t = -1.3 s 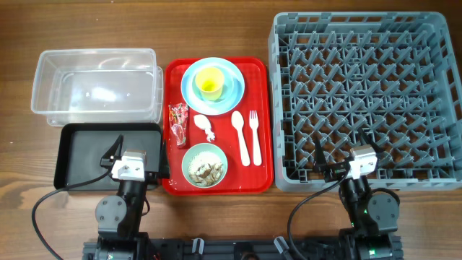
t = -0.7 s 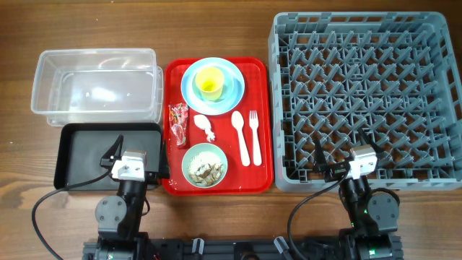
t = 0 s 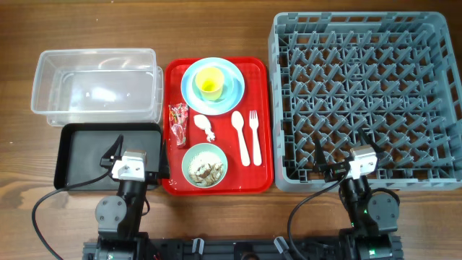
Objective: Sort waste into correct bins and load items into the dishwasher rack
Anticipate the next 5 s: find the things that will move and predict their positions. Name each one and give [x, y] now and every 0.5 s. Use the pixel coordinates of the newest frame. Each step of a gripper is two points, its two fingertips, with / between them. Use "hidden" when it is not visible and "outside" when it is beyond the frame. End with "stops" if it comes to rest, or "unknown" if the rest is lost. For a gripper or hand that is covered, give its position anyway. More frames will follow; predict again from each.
robot's left gripper: [124, 135]/[164, 140] [132, 134]/[171, 142] [129, 134]/[168, 140] [153, 104]/[187, 102] [186, 118]/[186, 118] [178, 120]/[184, 119] [181, 119]/[189, 118] [182, 120]/[190, 119] [182, 125]/[192, 124] [188, 123]/[188, 123] [166, 54]/[166, 54]

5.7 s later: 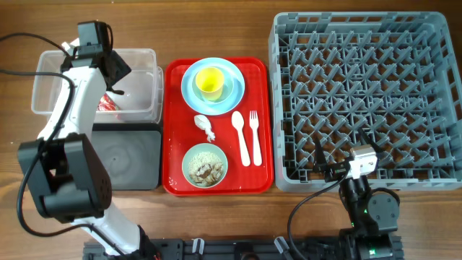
crumpled white napkin: [204, 126] [204, 126] [204, 126] [204, 126] [204, 126] hidden [140, 89] stops
robot's left gripper: [88, 89]/[116, 69] [147, 89]/[149, 87] [192, 123]/[209, 118] [198, 130]/[215, 127] [200, 131]/[210, 129] [184, 91]/[184, 91] [126, 80]/[134, 74] [160, 86]/[160, 86] [219, 145]/[219, 145] [245, 180]/[245, 180] [219, 192]/[220, 192]

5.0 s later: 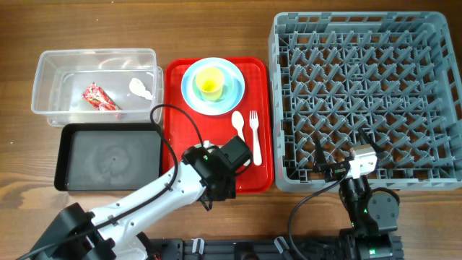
green bowl: [204, 165] [201, 160] [199, 154] stops
robot's left gripper: [219, 192]/[220, 192] [208, 187]/[210, 187] [204, 179]/[209, 179] [202, 184]/[210, 184] [214, 151]/[227, 151] [217, 156]/[227, 156] [219, 154]/[225, 154] [218, 153]/[223, 153] stops

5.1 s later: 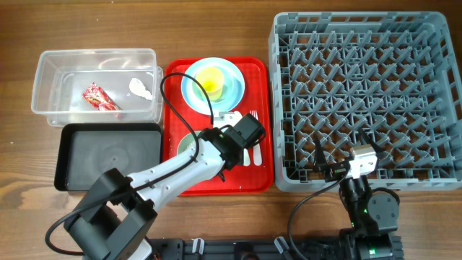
green bowl: [199, 152] [194, 146] [178, 130] [139, 136] [104, 140] [99, 131] [102, 128] [128, 119] [160, 131] [191, 143] [193, 144]
rice and food scraps: hidden hidden [178, 133] [141, 151] [106, 167] stops
robot's left gripper: [219, 150]/[225, 150] [222, 151]/[222, 151] [207, 119]/[207, 119] [132, 112]/[132, 112] [91, 134]/[91, 134] [86, 129]/[85, 129] [87, 126]/[87, 126] [127, 106]/[127, 106] [225, 143]/[225, 143] [202, 136]/[222, 132] [101, 90]/[127, 62]

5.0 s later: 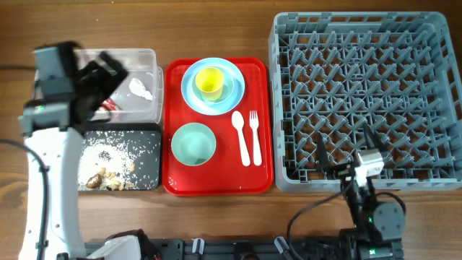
white plastic spoon: [241, 138] [241, 138] [241, 138] [241, 138] [239, 138] [238, 138] [252, 132] [289, 117] [326, 102] [333, 101] [330, 101]
robot's left gripper: [95, 95]/[119, 65] [75, 105]/[96, 72] stops
robot's right gripper: [318, 134]/[361, 122] [338, 86]/[383, 81] [252, 96]/[271, 92] [224, 137]/[242, 131] [230, 133]/[244, 128] [238, 136]/[245, 134] [235, 139]/[237, 139] [290, 90]/[292, 90] [332, 87]/[334, 87] [327, 94]/[336, 92] [304, 91]/[314, 91]

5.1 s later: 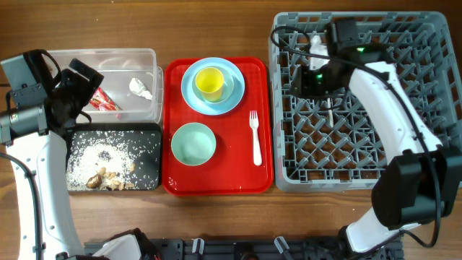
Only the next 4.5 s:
white plastic fork: [256, 138] [256, 138] [256, 138] [257, 138] [274, 132] [300, 121] [327, 110] [328, 114] [322, 118] [321, 118]
robot's right gripper: [290, 91]/[299, 92] [241, 108]/[249, 107] [249, 126]/[257, 125] [254, 135]/[262, 134] [253, 127]/[255, 127] [319, 84]/[322, 84] [330, 100]/[333, 100] [327, 103]/[330, 103] [323, 106]/[331, 105] [254, 83]/[262, 82]

